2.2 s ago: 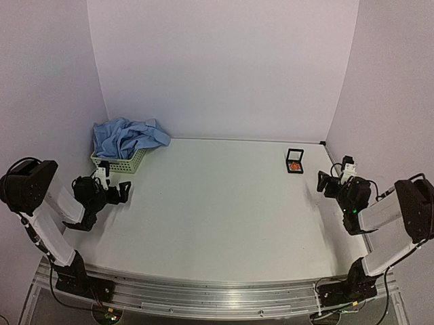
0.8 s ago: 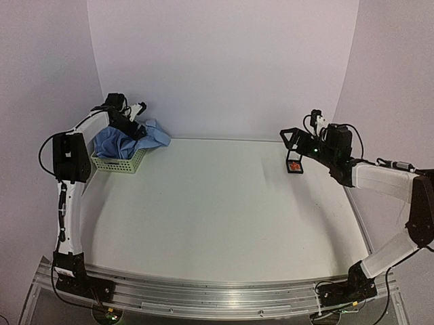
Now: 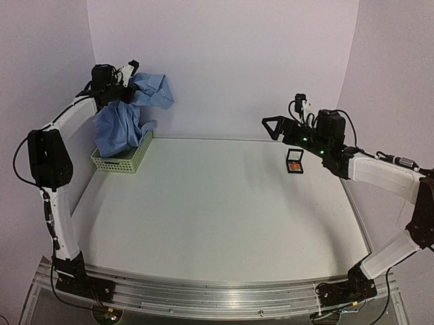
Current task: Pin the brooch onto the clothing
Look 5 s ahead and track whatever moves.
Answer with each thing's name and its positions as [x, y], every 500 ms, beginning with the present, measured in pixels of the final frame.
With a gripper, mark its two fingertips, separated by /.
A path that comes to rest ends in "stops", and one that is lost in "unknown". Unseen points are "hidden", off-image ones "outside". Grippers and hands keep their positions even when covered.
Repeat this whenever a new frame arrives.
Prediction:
blue button-up shirt: [128, 116] [152, 89] [164, 112] [174, 129] [185, 141] [199, 157] [203, 159] [202, 160] [200, 168] [194, 187] [192, 192]
robot's left gripper: [137, 88]/[137, 88] [153, 30]/[153, 30] [179, 62]/[179, 62] [183, 72]/[183, 72] [182, 76]/[186, 86] [174, 75]/[175, 103] [191, 89]/[193, 109] [185, 89]/[192, 100] [189, 102]/[189, 102] [170, 151]/[170, 151] [167, 150]/[167, 150]
robot's right gripper: [262, 121]/[279, 126] [232, 99]/[245, 99] [233, 78]/[239, 76] [220, 90]/[236, 90] [219, 104]/[219, 104] [221, 72]/[221, 71] [207, 70]/[207, 70] [210, 61]/[210, 61] [207, 84]/[208, 83] [195, 155]/[213, 148] [240, 158]/[263, 160]

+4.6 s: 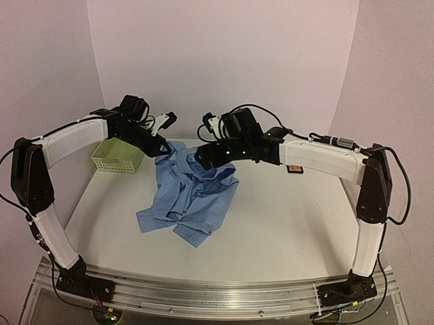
blue button-up shirt: [192, 193] [192, 192] [190, 190] [190, 189] [191, 185] [207, 135] [217, 99] [203, 117] [190, 147] [186, 167] [209, 198]
robot's left gripper: [169, 153]/[169, 153] [167, 149]/[167, 149] [168, 146]/[168, 146] [170, 143]/[170, 143] [171, 137]/[171, 137] [158, 71]/[158, 71] [126, 19]/[126, 19] [113, 39]/[113, 39] [59, 58]/[59, 58] [97, 75]/[97, 75] [161, 132]/[161, 132]
robot's right gripper: [196, 157]/[218, 149] [244, 162]/[267, 166] [228, 192]/[242, 194] [218, 168]/[231, 171] [231, 160]/[231, 160] [250, 95]/[250, 95] outside [299, 29]/[299, 29] [295, 51]/[295, 51] [274, 74]/[274, 74] [259, 126]/[259, 126]

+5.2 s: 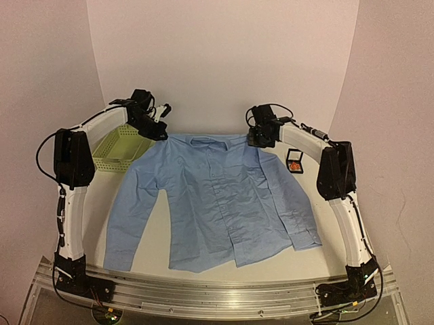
blue button-up shirt: [210, 202] [211, 196] [212, 200] [210, 192] [210, 194] [210, 194] [210, 194] [210, 190] [210, 191] [211, 197] [212, 201]
robot's left gripper: [165, 139]/[165, 139] [170, 138]/[170, 138] [166, 140]/[175, 143] [168, 139]/[178, 144] [178, 160]/[180, 170] [178, 232]/[171, 249] [179, 240]/[175, 250] [180, 222]/[180, 222] [180, 192]/[180, 192] [167, 225]/[167, 225] [164, 231]/[164, 231]
robot's right gripper: [258, 141]/[258, 141] [259, 135]/[260, 135] [255, 131]/[267, 134] [250, 137]/[267, 141] [252, 166]/[268, 168] [274, 224]/[290, 228] [272, 229]/[289, 231] [278, 220]/[278, 220] [281, 195]/[281, 195] [298, 216]/[302, 215] [274, 233]/[299, 234]

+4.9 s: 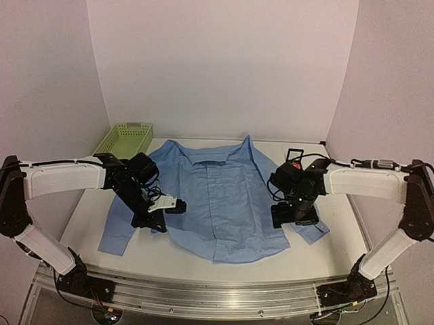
blue button-up shirt: [212, 201] [211, 202] [211, 205] [212, 216] [212, 224] [212, 224] [212, 224] [212, 221] stops
robot's left gripper: [164, 231]/[164, 231] [164, 232]/[164, 232] [158, 234]/[158, 234] [153, 248]/[150, 256] [175, 187]/[175, 201] [203, 155]/[203, 175] [212, 163]/[213, 181] [208, 136]/[214, 152] [192, 121]/[203, 136] [192, 133]/[195, 138] [174, 160]/[174, 160]
robot's right gripper: [275, 226]/[301, 225] [273, 244]/[287, 246] [282, 234]/[282, 234] [288, 261]/[292, 261] [239, 178]/[256, 180] [236, 171]/[244, 172] [235, 185]/[241, 187] [235, 186]/[242, 188] [233, 189]/[239, 191] [240, 156]/[246, 158] [249, 159]/[252, 160]

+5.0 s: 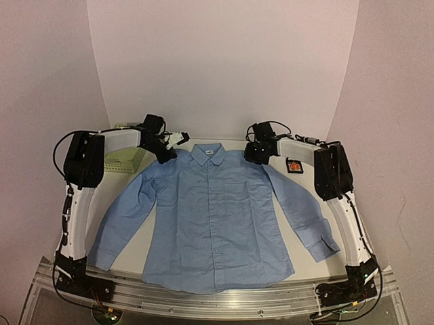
blue button-up shirt: [211, 220] [211, 219] [211, 219] [211, 219] [211, 219] [213, 218] [215, 218] [219, 216] stops
robot's left gripper: [175, 157]/[175, 157] [167, 158]/[167, 158] [166, 159]/[167, 161] [158, 136]/[164, 148] [99, 207]/[112, 217] [96, 229]/[105, 235] [105, 232]/[105, 232] [81, 210]/[81, 210] [79, 196]/[83, 202] [126, 169]/[129, 181] [174, 173]/[178, 179]
robot's right gripper: [248, 157]/[251, 158] [261, 156]/[262, 156] [264, 160]/[266, 160] [256, 131]/[261, 133] [235, 187]/[242, 187] [239, 215]/[245, 215] [244, 216]/[250, 216] [255, 215]/[261, 215] [257, 217]/[264, 217] [249, 176]/[253, 176] [254, 171]/[254, 171]

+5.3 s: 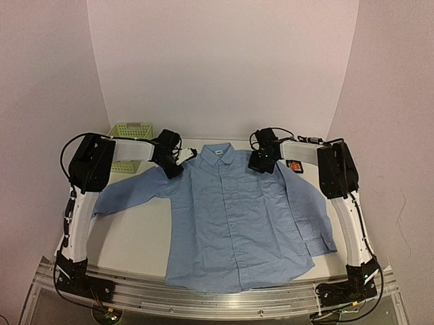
robot's left gripper: [175, 168]/[178, 174] [173, 157]/[177, 164] [172, 153]/[177, 162] [166, 203]/[168, 213] [162, 204]/[164, 215] [168, 181]/[172, 196] [170, 168]/[180, 189] [173, 172]/[183, 191] [173, 171]/[184, 190] [172, 171]/[183, 190] [170, 172]/[181, 191]
robot's right gripper: [255, 169]/[255, 169] [254, 167]/[255, 167] [257, 164]/[258, 165] [263, 204]/[264, 205] [266, 206]/[268, 207] [278, 154]/[283, 156] [293, 144]/[310, 149] [291, 154]/[303, 156] [289, 163]/[302, 164] stops

